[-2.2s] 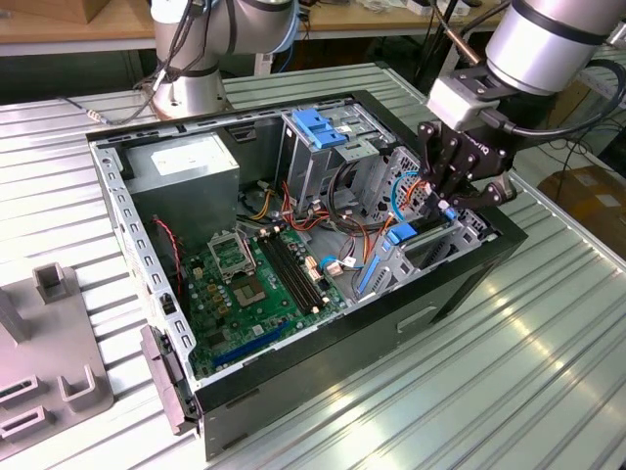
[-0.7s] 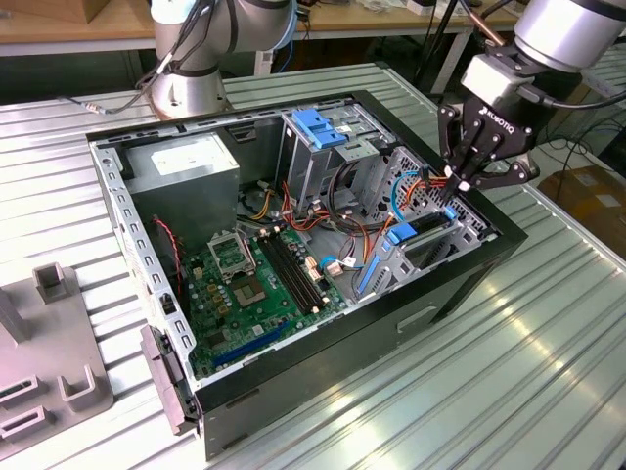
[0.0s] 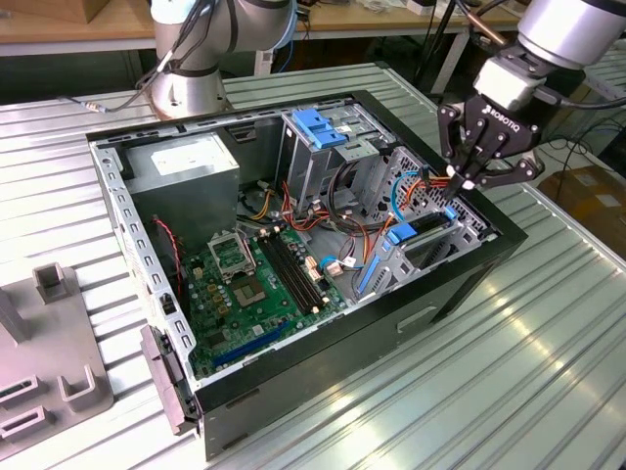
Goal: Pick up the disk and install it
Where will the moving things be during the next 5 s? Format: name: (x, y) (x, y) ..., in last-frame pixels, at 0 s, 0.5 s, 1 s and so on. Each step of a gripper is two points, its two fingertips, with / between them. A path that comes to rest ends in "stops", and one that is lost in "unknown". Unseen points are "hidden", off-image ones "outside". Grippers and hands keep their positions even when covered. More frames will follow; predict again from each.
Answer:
black SATA power connector with coloured wires: (451, 189) (453, 188) (456, 187) (458, 186) (460, 186) (462, 186) (463, 186) stops
gripper: (451, 193)/(451, 193) (454, 189)/(454, 189) (457, 188)/(457, 188) (460, 187)/(460, 187) (461, 187)/(462, 187) (463, 188)/(463, 188) (465, 187)/(465, 187) (467, 187)/(467, 187) (469, 185)/(469, 185) (468, 180)/(468, 180) (469, 178)/(469, 178)

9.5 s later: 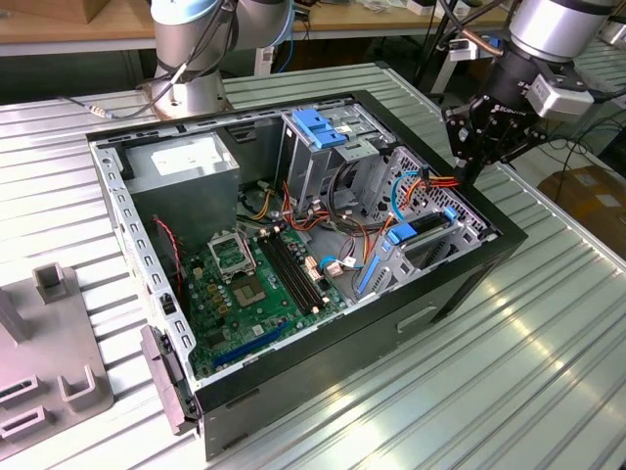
black SATA power connector with coloured wires: (465, 183) (464, 182) (464, 181) (465, 180) (465, 180) (460, 182) (455, 183) (450, 185) stops
gripper: (458, 176)/(468, 177) (459, 176)/(468, 177) (462, 175)/(467, 175) (463, 174)/(467, 174) (463, 174)/(467, 175) (459, 175)/(464, 176) (453, 177)/(458, 178) (449, 179)/(454, 180) stops

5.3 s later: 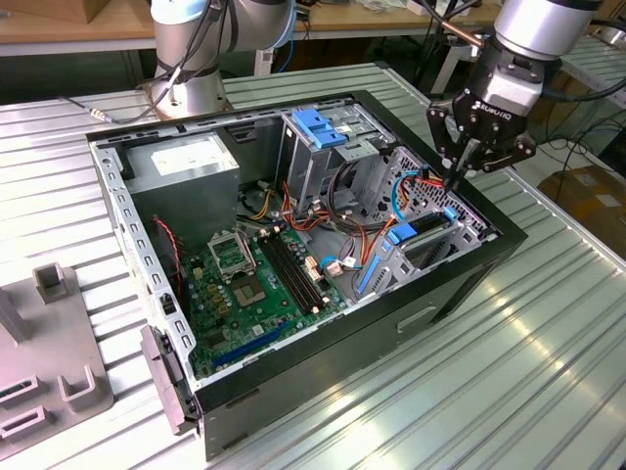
black SATA power connector with coloured wires: (448, 186) (447, 187) (444, 188) (442, 188) (439, 189) (437, 190) (435, 190) stops
gripper: (448, 180)/(453, 182) (448, 181)/(453, 183) (447, 182)/(452, 184) (441, 184)/(446, 186) (441, 184)/(445, 187) (440, 185)/(444, 188) (436, 187)/(440, 190) stops

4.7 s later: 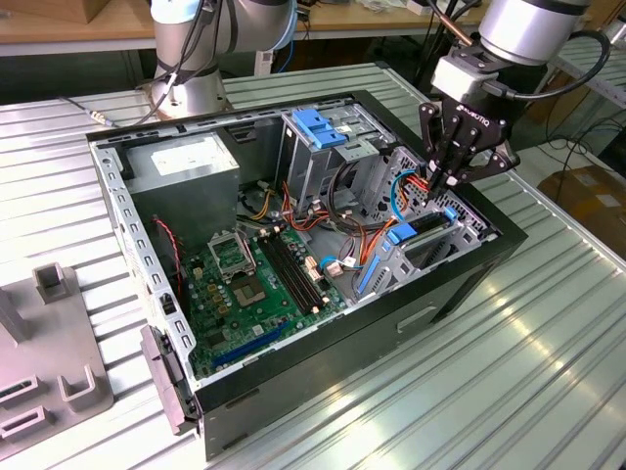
black SATA power connector with coloured wires: (432, 192) (432, 193) (433, 196) (434, 202) (435, 202) (436, 203) (436, 204) (436, 206) (435, 208) stops
gripper: (436, 187)/(439, 190) (436, 187)/(439, 191) (437, 189)/(440, 193) (439, 197)/(443, 200) (439, 197)/(443, 200) (441, 198)/(444, 202) (441, 199)/(445, 202) (441, 200)/(444, 203) (438, 202)/(442, 205) stops

